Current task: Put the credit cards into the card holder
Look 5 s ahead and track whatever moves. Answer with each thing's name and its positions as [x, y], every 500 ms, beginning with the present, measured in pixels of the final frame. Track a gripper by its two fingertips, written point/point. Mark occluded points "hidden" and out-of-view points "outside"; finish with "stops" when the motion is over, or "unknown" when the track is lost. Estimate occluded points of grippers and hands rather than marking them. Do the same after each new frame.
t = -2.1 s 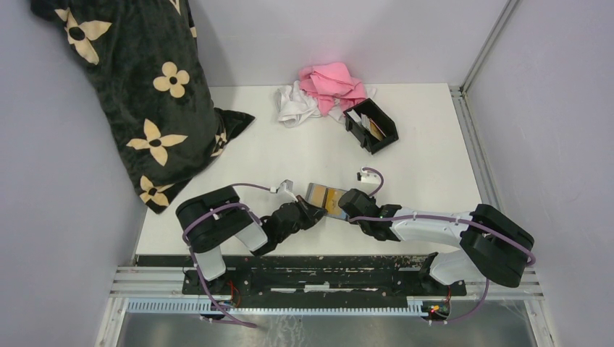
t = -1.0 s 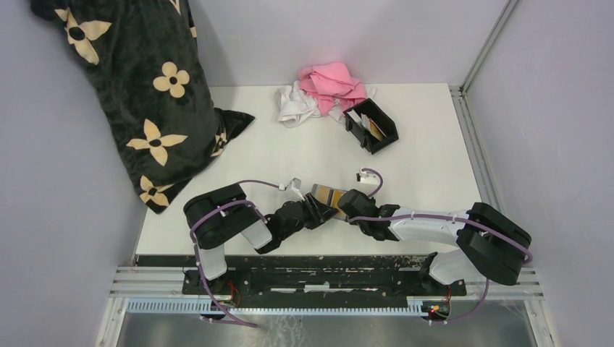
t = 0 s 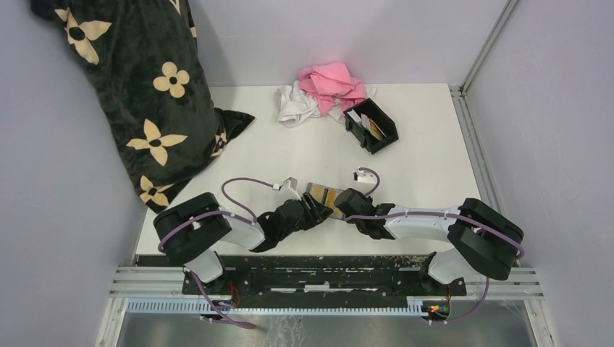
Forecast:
robot's left gripper: [322, 213]/[332, 209] [316, 204]/[322, 203] [329, 193]/[329, 193] [325, 197]/[325, 197] [327, 198]/[327, 198] [330, 199]/[330, 199] [329, 198]/[329, 198] [308, 188]/[319, 187] [293, 197]/[306, 193] [301, 194]/[313, 191] [306, 195]/[317, 192]

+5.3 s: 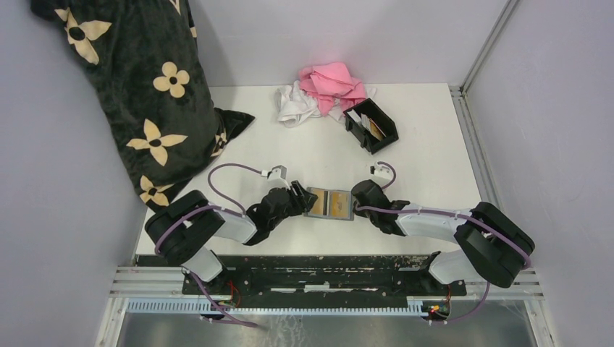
grey folding card holder: [330, 204] [333, 203] [338, 204] [342, 206] [346, 208] [347, 208] [348, 207] [349, 207] [353, 206] [355, 204] [354, 199]
robot's left gripper: [306, 198]/[317, 196] [314, 195]/[323, 193] [327, 196]/[335, 195] [337, 202]/[345, 201] [341, 205]/[348, 204] [343, 208]/[350, 206] [338, 213]/[344, 209] [340, 215]/[347, 211] [342, 212]/[353, 209] [338, 208]/[352, 206] [338, 201]/[352, 200]
robot's right gripper: [355, 203]/[356, 203] [354, 203]/[356, 203] [354, 203]/[356, 204] [356, 205]/[359, 205] [358, 204]/[362, 205] [360, 202]/[365, 203] [361, 202]/[366, 202] [362, 202]/[367, 202] [364, 198]/[369, 198] [368, 186]/[375, 186] [368, 189]/[375, 189]

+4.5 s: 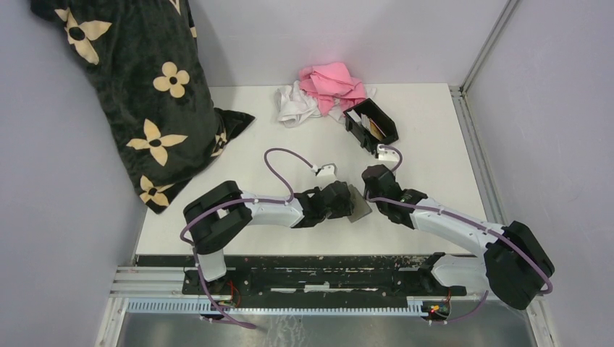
robot's left gripper: [338, 207]/[352, 205] [338, 201]/[351, 200] [336, 200]/[350, 199] [334, 197]/[347, 196] [336, 192]/[350, 192] stops
robot's right gripper: [368, 186]/[375, 186] [368, 189]/[375, 189] [366, 184]/[371, 184] [366, 184]/[367, 184] [361, 185]/[361, 185] [358, 189]/[358, 189] [356, 191]/[356, 191] stops

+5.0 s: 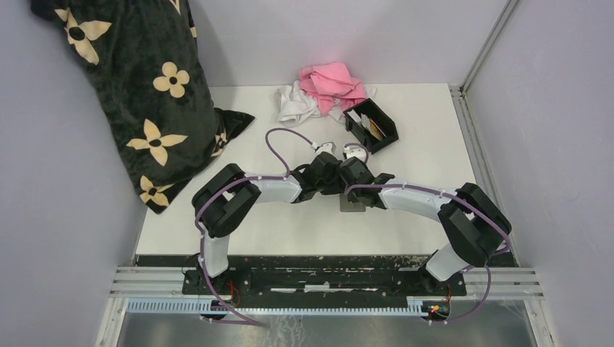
robot's right gripper: [353, 193]/[353, 193] [352, 194]/[352, 194] [352, 194]/[352, 194] [351, 194]/[351, 194] [350, 194]/[350, 194] [350, 195]/[350, 195] [348, 195]/[348, 195] [349, 194]/[349, 194] [349, 195]/[349, 195] [352, 198]/[352, 198] [356, 205]/[358, 205]

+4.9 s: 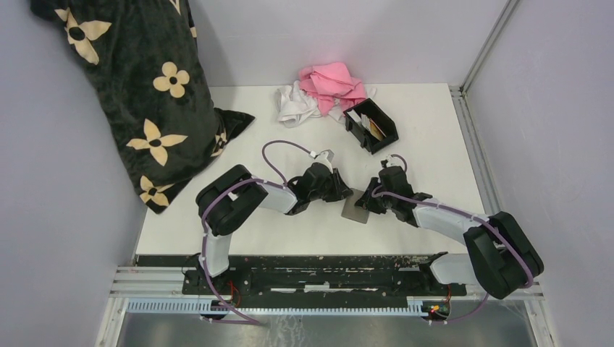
grey folding card holder: [357, 206] [358, 211] [358, 215] [359, 218] [359, 220] [359, 220] [359, 220] [359, 220] [358, 220] [355, 221] [351, 223]
robot's left gripper: [348, 194]/[351, 194] [345, 199]/[349, 199] [345, 205]/[349, 204] [343, 208]/[348, 208] [343, 209]/[348, 209] [343, 209]/[348, 209] [343, 209]/[347, 209] [343, 209]/[347, 209] [343, 209]/[347, 209] [343, 210]/[347, 209] [337, 213]/[342, 212]
robot's right gripper: [356, 204]/[357, 204] [354, 210]/[356, 210] [355, 207]/[359, 207] [361, 212]/[368, 210] [361, 212]/[368, 210] [360, 212]/[367, 210] [362, 211]/[368, 210] [367, 212]/[367, 212] [364, 213]/[364, 213] [360, 214]/[360, 214] [353, 214]/[353, 214]

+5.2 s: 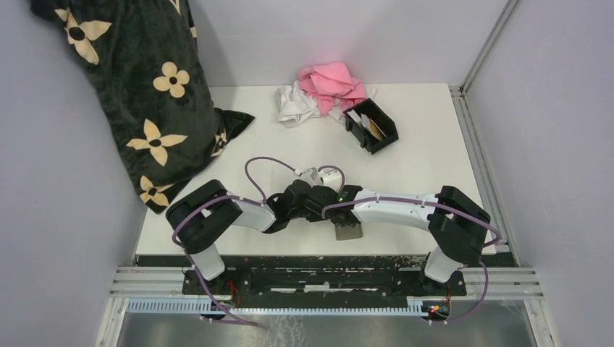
robot's left gripper: [334, 215]/[340, 214] [327, 227]/[334, 226] [332, 234]/[339, 234] [333, 230]/[339, 230] [334, 234]/[339, 232] stops

